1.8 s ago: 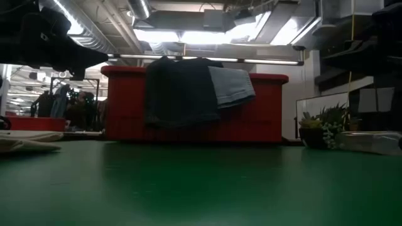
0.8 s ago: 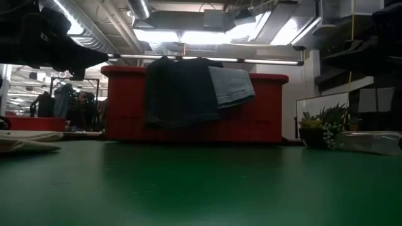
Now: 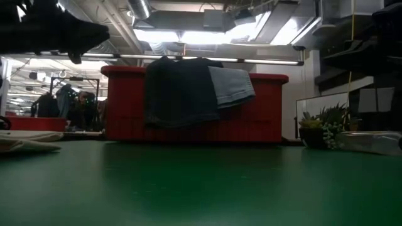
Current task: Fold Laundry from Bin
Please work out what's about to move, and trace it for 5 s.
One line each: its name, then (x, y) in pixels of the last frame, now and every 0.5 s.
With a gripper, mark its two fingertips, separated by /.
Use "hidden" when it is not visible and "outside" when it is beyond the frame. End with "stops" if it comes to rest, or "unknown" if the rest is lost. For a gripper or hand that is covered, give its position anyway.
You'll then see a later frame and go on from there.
dark blue jeans: (182, 92) (182, 92) (182, 92) (182, 92) (182, 92) (182, 92) (182, 91) (182, 90) (183, 86) (185, 81) (187, 76)
left gripper: (110, 36)/(108, 28) (100, 24)/(107, 10) (116, 43)/(125, 32) (132, 62)/(143, 53) (145, 79)/(158, 72) (149, 86)/(160, 81) (155, 79)/(158, 78) (167, 51)/(170, 50) (179, 30)/(182, 28) (192, 20)/(195, 18) (201, 10)/(203, 7)
right gripper: (322, 61)/(322, 58) (322, 61)/(322, 58) (322, 61)/(322, 58) (322, 61)/(322, 58) (322, 61)/(322, 58) (322, 61)/(322, 58) (322, 60)/(322, 57) (320, 54)/(320, 52) (319, 43)/(319, 40) (320, 23)/(320, 20) (297, 18)/(298, 15)

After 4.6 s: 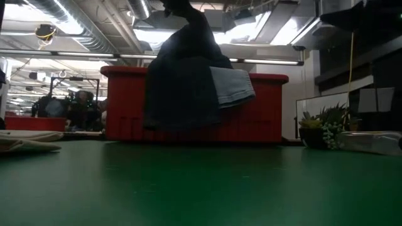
dark blue jeans: (185, 80) (187, 75) (188, 73) (188, 72) (188, 72) (188, 72) (188, 72) (193, 67) (200, 62) (212, 58) (227, 59)
left gripper: (195, 18)/(197, 16) (202, 8)/(205, 5) (203, 6)/(206, 3) (203, 5)/(206, 3) (203, 5)/(206, 3) (203, 5)/(206, 3) (203, 7)/(206, 4) outside outside outside outside
right gripper: (320, 19)/(320, 16) (291, 18)/(293, 14) (245, 37)/(247, 32) (217, 53)/(215, 41) (217, 57)/(214, 46) (217, 59)/(214, 50) (219, 55)/(218, 52) (230, 41)/(230, 39) (237, 33)/(237, 31) outside outside

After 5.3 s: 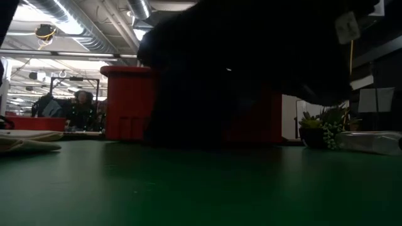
dark blue jeans: (239, 62) (264, 75) (292, 100) (294, 106) (293, 112) (286, 123) stops
left gripper: outside outside outside outside outside (190, 23)/(194, 19) (172, 53)/(176, 49) (160, 63)/(163, 58) (161, 70)/(163, 66) (160, 71)/(163, 69) (159, 63)/(161, 61)
right gripper: outside outside outside outside (334, 51)/(339, 49) (324, 43)/(331, 40) (305, 54)/(310, 49) (297, 62)/(303, 58) (295, 49)/(304, 47) (301, 43)/(317, 39) (291, 54)/(308, 50)

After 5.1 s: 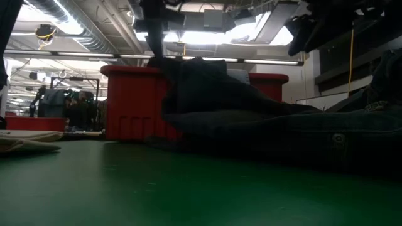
dark blue jeans: (284, 122) (274, 117) (264, 112) (248, 101) (230, 94) (228, 102) (231, 116) (232, 126) stops
left gripper: (158, 61)/(161, 60) (153, 36)/(156, 35) (151, 16)/(153, 15) outside outside outside outside outside outside (66, 107)/(77, 105) (52, 126)/(63, 125)
right gripper: (290, 56)/(306, 53) (306, 86)/(328, 82) (336, 124)/(359, 121) (386, 129)/(395, 126) outside outside outside outside outside outside outside

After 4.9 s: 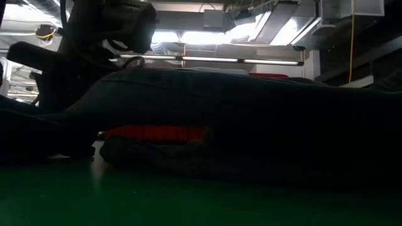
dark blue jeans: (232, 127) (232, 127) (223, 129) (251, 108) (232, 124) (215, 126) stops
left gripper: (51, 126)/(64, 124) (55, 126)/(59, 126) (77, 69)/(80, 69) (136, 14)/(138, 13) (69, 28)/(72, 27) (2, 16)/(3, 16) (5, 18)/(8, 16) outside outside outside (155, 35)/(161, 30)

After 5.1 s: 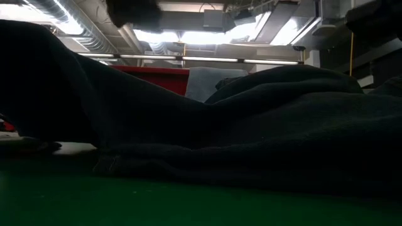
dark blue jeans: (212, 127) (212, 127) (211, 127) (209, 126) (205, 123) (202, 122) stops
left gripper: (155, 35)/(161, 30) (133, 85)/(142, 76) (108, 107)/(117, 102) (106, 85)/(110, 84) (111, 43)/(114, 41) outside outside (172, 30)/(180, 16) (201, 67)/(210, 52) (214, 99)/(224, 86) (205, 119)/(217, 110)

